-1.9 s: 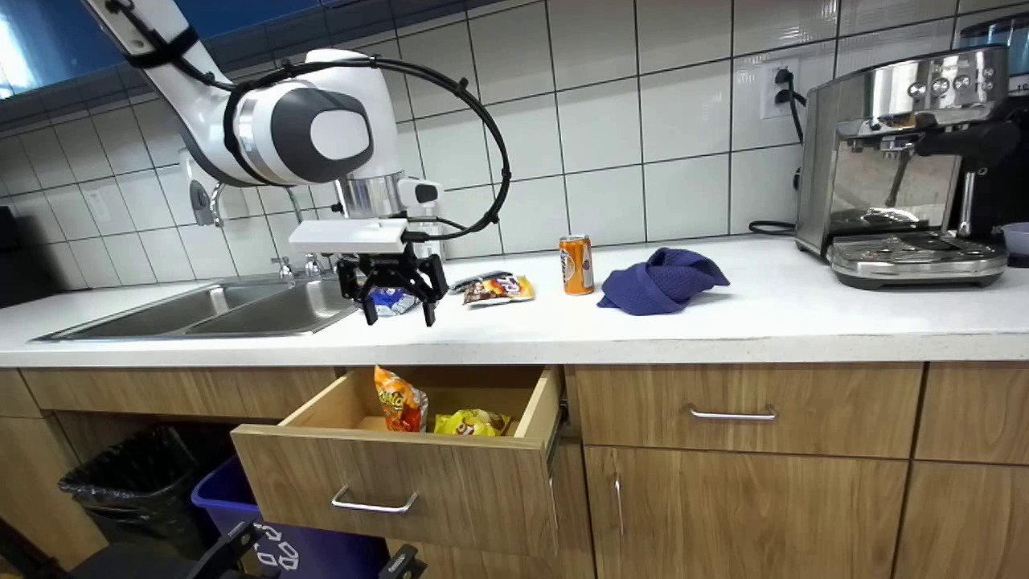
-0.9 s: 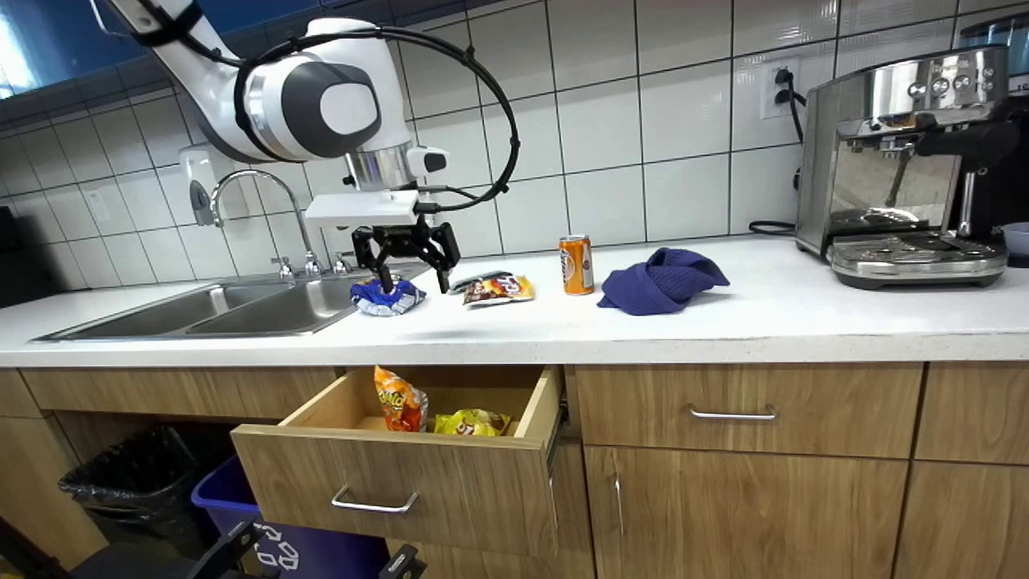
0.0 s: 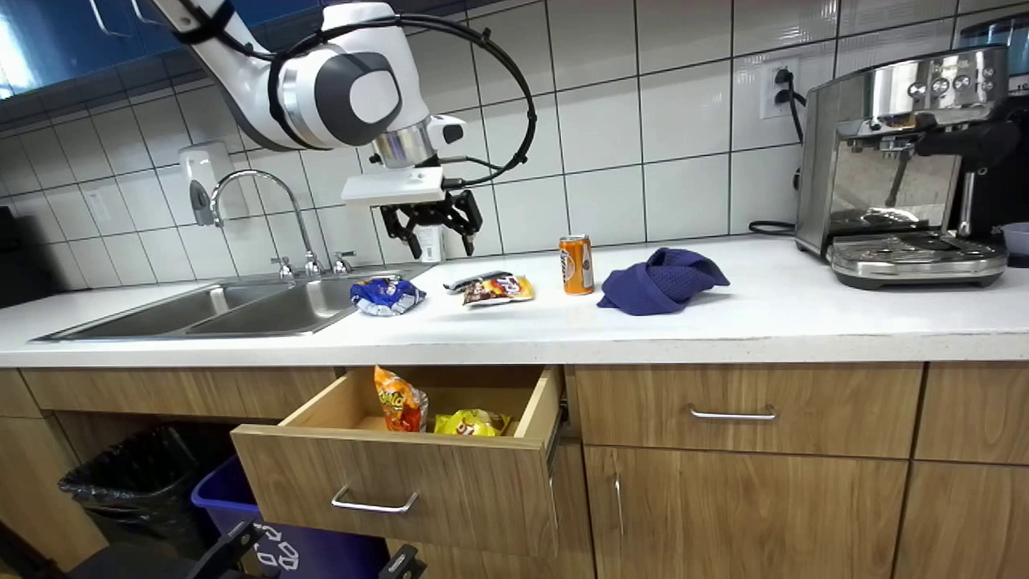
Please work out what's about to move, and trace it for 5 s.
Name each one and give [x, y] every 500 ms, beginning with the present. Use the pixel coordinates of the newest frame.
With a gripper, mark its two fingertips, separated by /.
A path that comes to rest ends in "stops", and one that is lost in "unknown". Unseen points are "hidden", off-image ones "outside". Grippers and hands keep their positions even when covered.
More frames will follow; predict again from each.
brown and yellow Fritos bag: [498, 289] [498, 289] [498, 289] [498, 289] [498, 290] [498, 290] [498, 291] [496, 293] [493, 294] [490, 296] [483, 303]
gripper: [469, 253]/[420, 258] [485, 249]/[438, 255] [505, 247]/[461, 255] [516, 255]/[474, 262] [521, 260]/[479, 267] [527, 271]/[486, 277] [526, 281]/[485, 287] [525, 286]/[484, 291] [524, 288]/[482, 294] [519, 291]/[477, 297] [513, 296]/[469, 303]

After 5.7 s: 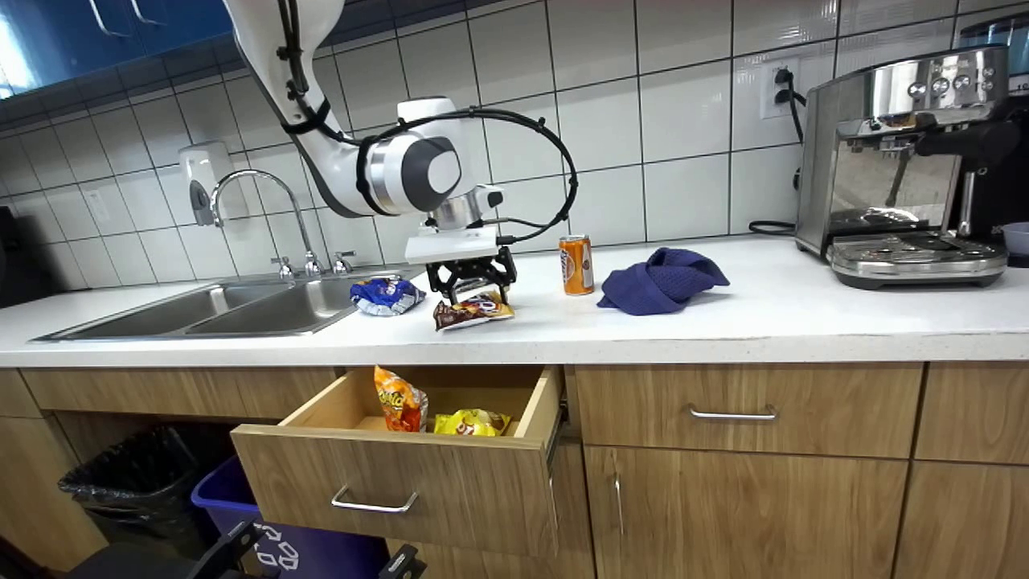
brown and yellow Fritos bag: [473, 312] [463, 319] [453, 325] [446, 333] [442, 345] [438, 372] [441, 408] stops
orange Cheetos bag: [400, 402] [400, 402] [400, 402] [400, 402] [400, 402] [393, 412] [383, 427] stops
gripper: [504, 303]/[458, 310] [496, 310]/[448, 317] [489, 316]/[439, 323] [480, 323]/[428, 329] [474, 328]/[421, 334] [469, 325]/[414, 331] [466, 318]/[411, 324] [464, 318]/[408, 324] [458, 318]/[403, 323] [450, 297]/[396, 304] [443, 275]/[390, 283]

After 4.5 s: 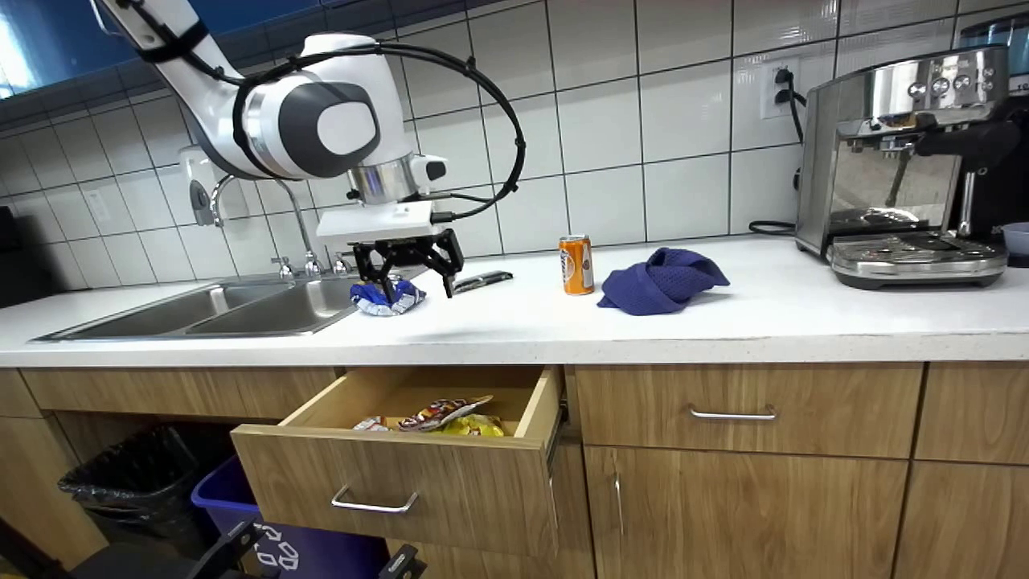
gripper: [449, 296]/[395, 303] [443, 274]/[390, 282] [441, 263]/[391, 272] [442, 265]/[391, 274] [442, 265]/[391, 274] [441, 264]/[390, 274] [432, 257]/[382, 267] [424, 260]/[376, 270] [416, 267]/[371, 276] [405, 268]/[361, 277] [407, 271]/[364, 280]

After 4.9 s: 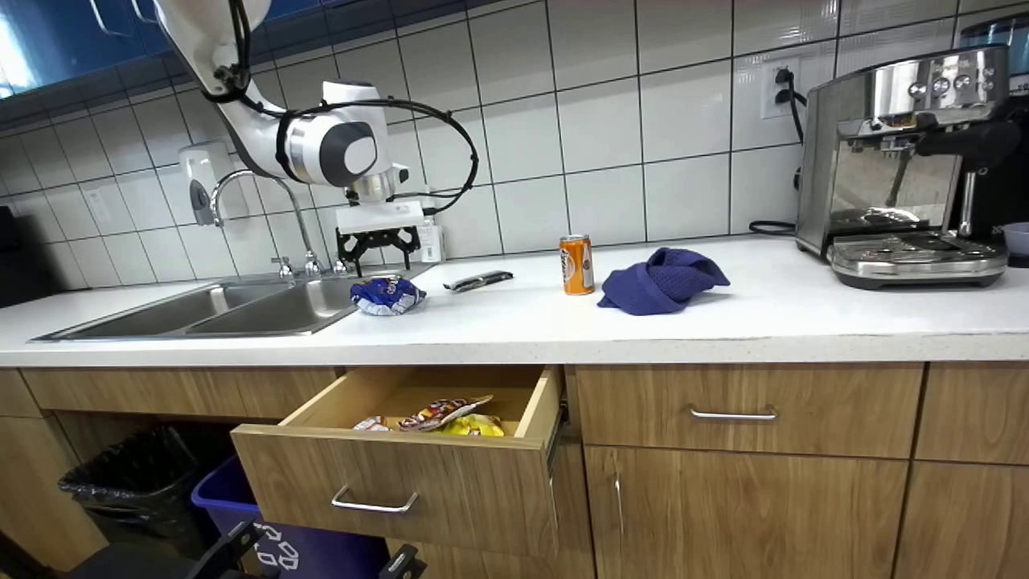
blue Doritos bag: [388, 296] [388, 296] [386, 297] [386, 298] [386, 300] [383, 305] [378, 312] [376, 317] [373, 326] [370, 336] [372, 376]
gripper: [406, 268]/[362, 277] [409, 279]/[367, 288] [410, 286]/[368, 295] [411, 287]/[369, 296] [414, 288]/[370, 296] [412, 290]/[367, 300] [407, 298]/[360, 308] [409, 300]/[359, 312] [411, 307]/[359, 319] [406, 317]/[351, 328] [370, 337]/[310, 349]

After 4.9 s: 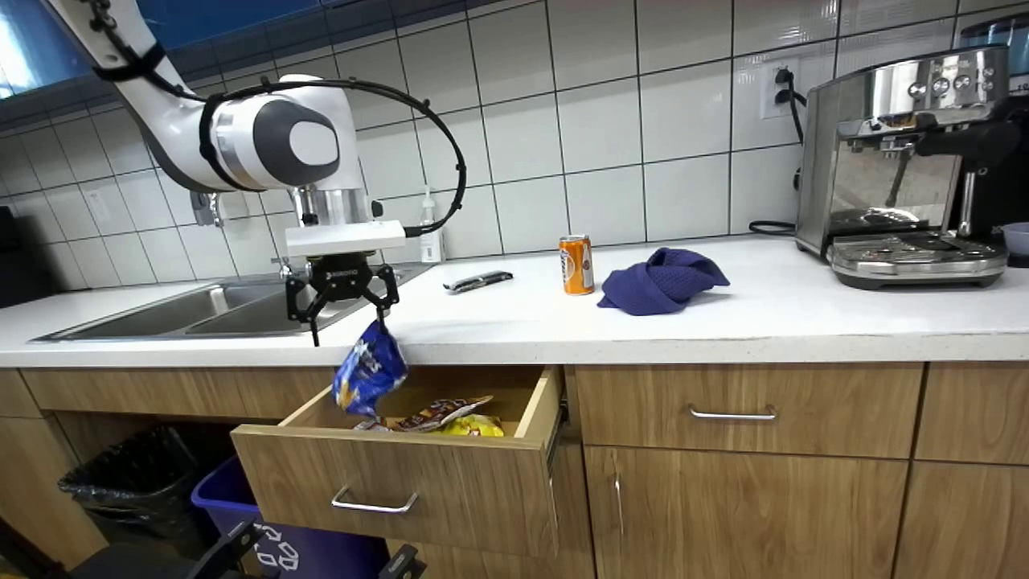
blue Doritos bag: [370, 372] [376, 388] [376, 388] [376, 388] [375, 390] [371, 397] stops
gripper: [380, 332]/[321, 344] [364, 336]/[302, 349] [373, 332]/[311, 345] [379, 348]/[316, 360] [387, 370]/[325, 381] [397, 385]/[338, 399] [399, 395]/[340, 410] [403, 404]/[344, 423] [418, 399]/[358, 420] [398, 354]/[337, 369] [398, 328]/[337, 341]

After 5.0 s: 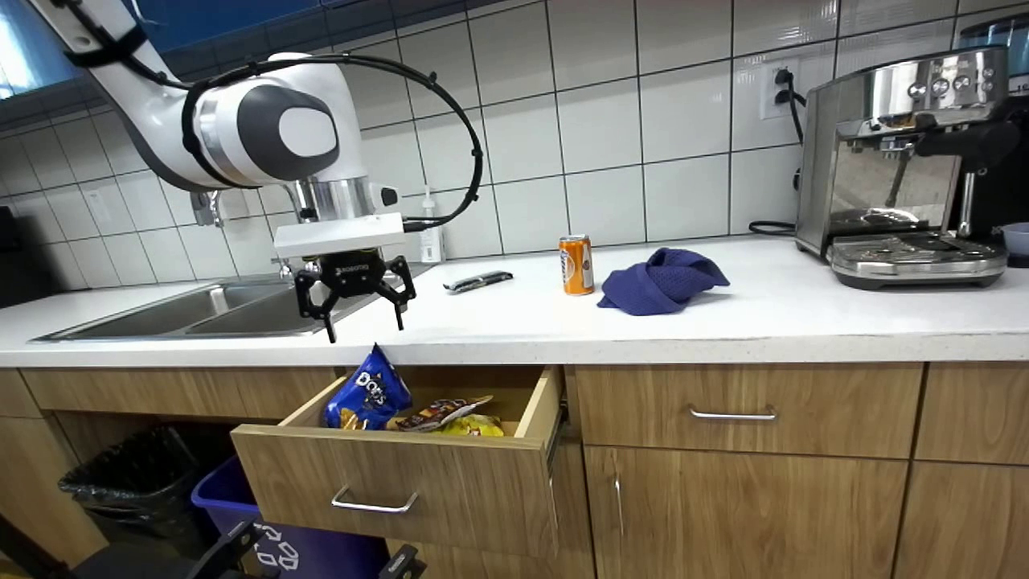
gripper: [398, 328]/[337, 341] [398, 328]/[336, 341] [399, 329]/[337, 343] [410, 361]/[352, 377] [403, 374]/[346, 387] [396, 387]/[338, 402] [419, 397]/[362, 417] [427, 392]/[371, 414] [414, 384]/[358, 407] [390, 373]/[331, 389] [361, 364]/[299, 375]

